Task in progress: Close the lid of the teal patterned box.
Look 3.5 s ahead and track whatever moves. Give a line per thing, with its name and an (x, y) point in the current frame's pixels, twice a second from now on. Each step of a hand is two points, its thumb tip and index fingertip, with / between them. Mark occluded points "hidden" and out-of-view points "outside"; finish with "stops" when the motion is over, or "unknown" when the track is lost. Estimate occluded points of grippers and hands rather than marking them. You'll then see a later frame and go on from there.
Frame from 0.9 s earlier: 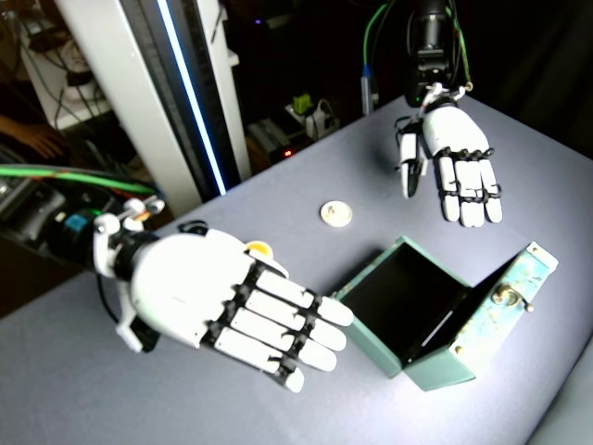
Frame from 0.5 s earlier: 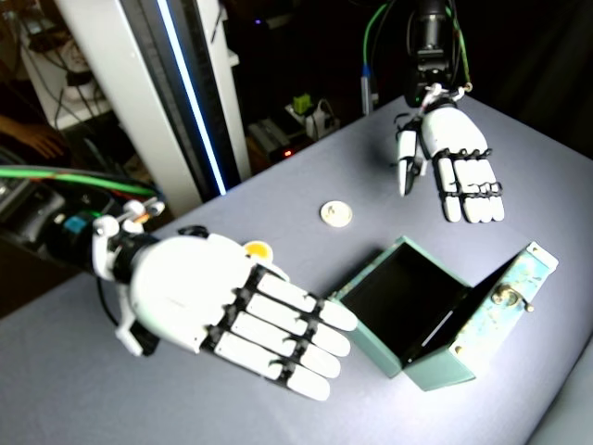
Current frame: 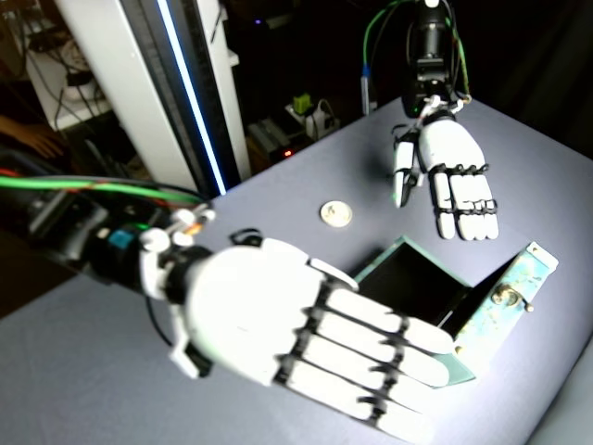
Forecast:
teal patterned box: (443, 313) (443, 313) (437, 308) (432, 303) (424, 300) (420, 299) stops
left robot hand: (357, 287)/(452, 346) (412, 299)/(531, 383) (420, 282)/(510, 351) (427, 265)/(490, 320) (397, 255)/(449, 302) (361, 247)/(405, 298) (329, 237)/(375, 292) (309, 231)/(361, 286)
right robot hand: (398, 206)/(448, 237) (391, 211)/(440, 248) (390, 214)/(438, 251) (389, 217)/(435, 255) (385, 214)/(431, 245) (379, 203)/(422, 234) (378, 181)/(423, 210) (380, 165)/(429, 190)

